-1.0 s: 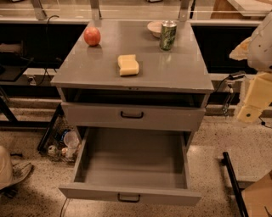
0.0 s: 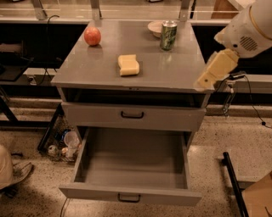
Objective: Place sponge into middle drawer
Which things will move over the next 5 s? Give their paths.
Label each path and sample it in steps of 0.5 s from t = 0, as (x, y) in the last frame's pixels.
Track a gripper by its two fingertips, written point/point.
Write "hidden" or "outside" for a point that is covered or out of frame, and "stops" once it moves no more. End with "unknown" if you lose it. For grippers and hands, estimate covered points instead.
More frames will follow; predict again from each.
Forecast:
yellow sponge: (128, 65) (128, 65) (128, 65) (128, 65) (128, 65) (128, 65) (128, 65) (126, 65) (125, 66) (127, 63) (132, 59)
robot gripper: (198, 87)/(215, 38) (185, 82)/(207, 41) (173, 78)/(199, 43) (157, 74)/(186, 46) (138, 74)/(164, 52) (124, 72)/(148, 53) (115, 72)/(135, 56) (115, 72)/(131, 58) (116, 72)/(126, 62) (122, 69)/(129, 59) (128, 67)/(134, 55)

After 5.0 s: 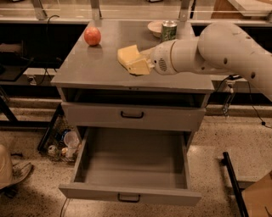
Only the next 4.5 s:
yellow sponge: (132, 59) (130, 63) (128, 78) (127, 99) (126, 120) (127, 145) (130, 162) (134, 167) (138, 163) (139, 163)
robot gripper: (128, 67)/(134, 55) (126, 70)/(132, 58) (126, 86)/(131, 73) (126, 107)/(130, 94) (126, 129)/(129, 115) (126, 155)/(131, 140) (127, 170)/(133, 157) (130, 174)/(136, 163) (133, 169)/(139, 159) (129, 167)/(145, 153)

